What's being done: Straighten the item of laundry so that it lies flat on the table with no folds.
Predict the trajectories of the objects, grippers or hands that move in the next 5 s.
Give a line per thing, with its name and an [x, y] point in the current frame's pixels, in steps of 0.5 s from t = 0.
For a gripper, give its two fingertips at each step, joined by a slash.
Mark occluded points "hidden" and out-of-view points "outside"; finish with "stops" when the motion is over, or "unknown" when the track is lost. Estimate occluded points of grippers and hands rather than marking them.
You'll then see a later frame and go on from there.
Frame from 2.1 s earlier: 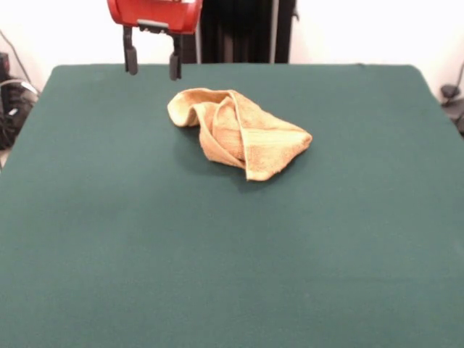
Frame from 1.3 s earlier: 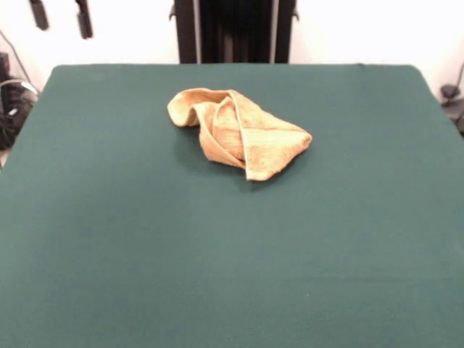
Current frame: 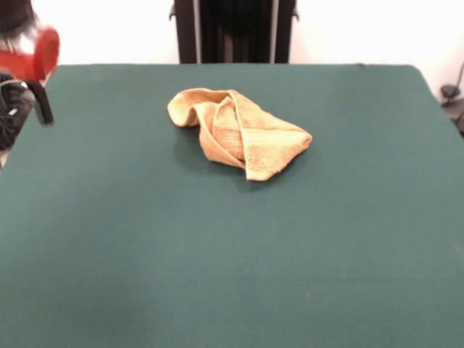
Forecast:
gripper: [60, 130]/[27, 123] [89, 181]/[61, 176] [82, 200]/[55, 194] [66, 204]/[39, 197] [60, 205]/[33, 199] [60, 207]/[32, 200] [73, 214]/[45, 207] [106, 226]/[75, 221] [139, 236]/[108, 233] [168, 248]/[136, 245] [201, 259]/[169, 257]

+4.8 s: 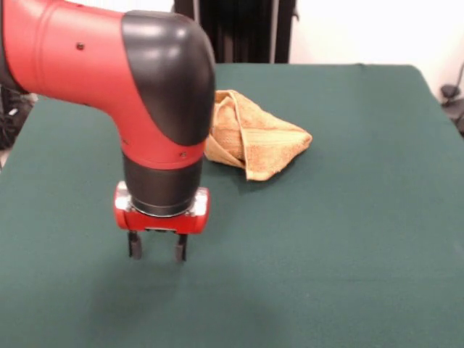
gripper: [184, 253]/[152, 251] [200, 261]/[168, 259] [200, 264]/[168, 260] [199, 264]/[167, 259] [197, 265]/[165, 260] [191, 265]/[160, 260] [163, 250]/[132, 244] [128, 222]/[94, 215] [122, 222]/[88, 214] [108, 237]/[75, 228] [78, 241]/[47, 232]

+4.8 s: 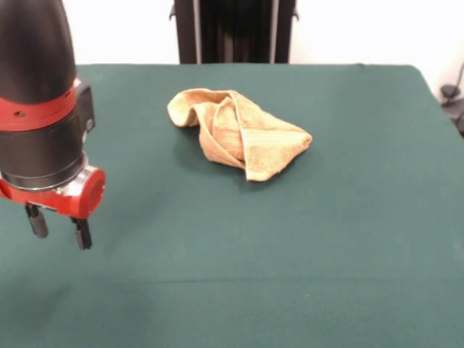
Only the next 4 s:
gripper: [88, 241]/[57, 232] [80, 247]/[50, 238] [101, 253]/[71, 244] [133, 263]/[102, 256] [147, 267]/[116, 260] [167, 269]/[135, 263] [207, 275]/[174, 271] [225, 277]/[192, 273] [238, 281]/[204, 277]

